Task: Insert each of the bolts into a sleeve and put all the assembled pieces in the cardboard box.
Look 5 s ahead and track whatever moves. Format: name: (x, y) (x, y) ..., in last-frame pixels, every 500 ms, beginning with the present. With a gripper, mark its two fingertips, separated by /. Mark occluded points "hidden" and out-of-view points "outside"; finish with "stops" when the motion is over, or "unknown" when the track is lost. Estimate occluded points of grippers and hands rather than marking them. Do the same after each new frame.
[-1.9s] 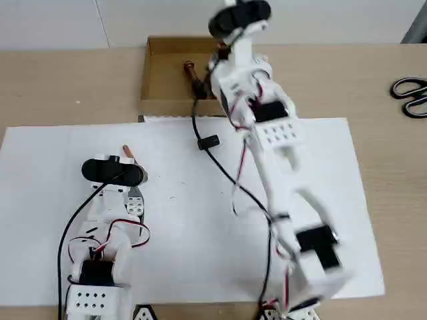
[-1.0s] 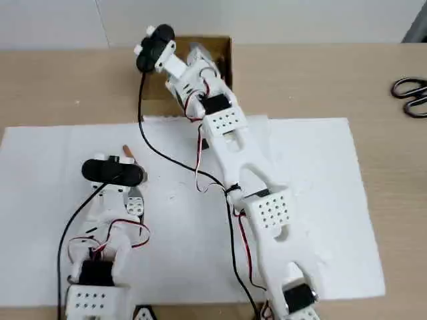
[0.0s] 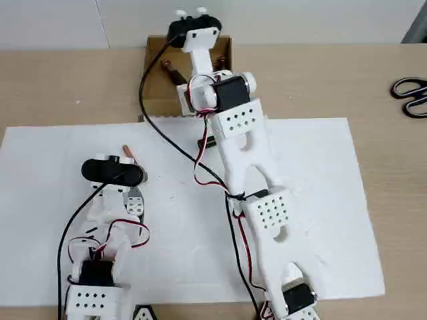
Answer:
black sleeve: (208, 142) (208, 142) (208, 142) (204, 141) (201, 143) (201, 144) (200, 145) (200, 145) (200, 144) (200, 145) (207, 143)
right gripper: (187, 112)/(215, 101) (194, 129)/(218, 129) (193, 130)/(216, 137) (193, 132)/(213, 140) (192, 135)/(211, 144) (189, 136)/(211, 144) (185, 137)/(210, 144) (181, 137)/(209, 145) (189, 139)/(207, 146) (193, 139)/(207, 147) (200, 138)/(213, 145)

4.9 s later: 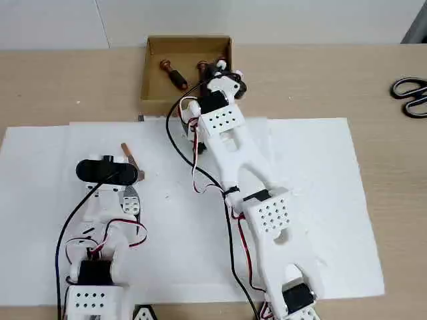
black sleeve: (201, 145) (229, 133) (283, 156) (323, 203) (334, 228) (339, 232) (340, 233) (335, 239) stops
copper bolt: (133, 162) (133, 162) (133, 162) (133, 162) (133, 162) (133, 162) (128, 153) (119, 153) (121, 164) stops
left gripper: (124, 185)/(129, 185) (114, 181)/(120, 180) (112, 171)/(123, 169) (117, 168)/(134, 161) (123, 170)/(143, 166) (128, 172)/(142, 170) (125, 163)/(136, 159) (120, 162)/(125, 152) (115, 167)/(128, 139) (102, 177)/(131, 145) (98, 176)/(140, 164)
right gripper: (194, 140)/(207, 147) (223, 128)/(236, 135) (277, 149)/(291, 157) (317, 196)/(331, 206) (328, 221)/(341, 231) (334, 226)/(345, 237) (335, 227)/(346, 237) (331, 233)/(342, 243) stops

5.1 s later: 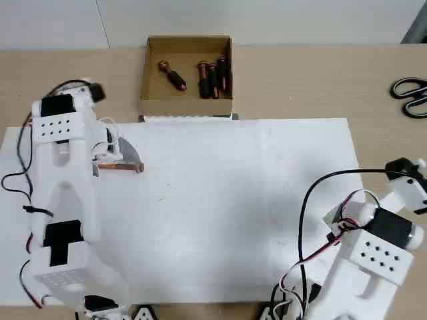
black sleeve: (336, 237) (336, 237) (321, 230) (313, 229) (312, 228) hidden hidden hidden hidden (195, 218) (187, 220)
copper bolt: (122, 167) (122, 167) (122, 167) (122, 165) (124, 159) hidden hidden hidden hidden (128, 190) (143, 192)
left gripper: (97, 175)/(141, 168) (97, 171)/(113, 174) (108, 165)/(111, 176) (123, 161)/(124, 171) (129, 152)/(130, 163) (126, 136)/(127, 145) (110, 132)/(114, 139) (109, 147)/(114, 151) (111, 166)/(117, 165) (116, 182)/(123, 178) (130, 183)/(139, 179)
right gripper: (331, 231)/(342, 242) (331, 231)/(342, 242) (315, 224)/(328, 233) (307, 222)/(319, 231) (305, 220)/(317, 229) (297, 212)/(309, 221) (262, 211)/(273, 215) (234, 214)/(246, 213) (211, 218)/(221, 212) (190, 222)/(200, 211) (180, 225)/(192, 212)

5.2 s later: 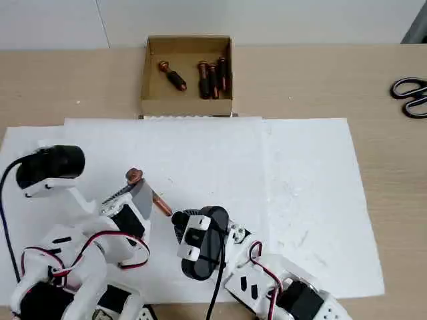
black sleeve: (183, 221) (183, 221) (184, 221) (185, 221) (193, 214) (213, 187) (230, 167) (232, 128) (224, 83) hidden hidden
copper bolt: (149, 192) (154, 197) (161, 201) (173, 212) (192, 213) (212, 185) (229, 165) (232, 125) (223, 79) hidden hidden
left gripper: (136, 184)/(145, 179) (141, 188)/(150, 183) (149, 192)/(158, 187) (156, 205)/(165, 202) (154, 211)/(167, 211) (141, 197)/(169, 196) (143, 198)/(151, 198) (146, 202)/(153, 203) (141, 198)/(148, 198) (131, 196)/(137, 196) (131, 196)/(137, 196)
right gripper: (177, 225)/(188, 212) (177, 225)/(188, 212) (177, 225)/(188, 212) (177, 225)/(189, 211) (183, 215)/(195, 200) (201, 186)/(214, 173) (219, 167)/(234, 155) (223, 130)/(238, 122) (211, 82)/(223, 76) (195, 77)/(206, 72) (189, 85)/(203, 80)

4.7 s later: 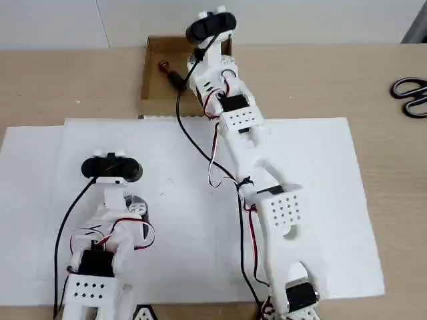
right gripper: (190, 83)/(202, 79) (188, 86)/(204, 81) (187, 82)/(206, 77) (191, 80)/(211, 75) (209, 72)/(227, 68) (254, 74)/(272, 71) (305, 113)/(320, 111) (320, 157)/(332, 157) (305, 191)/(312, 191) (299, 188)/(306, 188) (292, 193)/(299, 193)

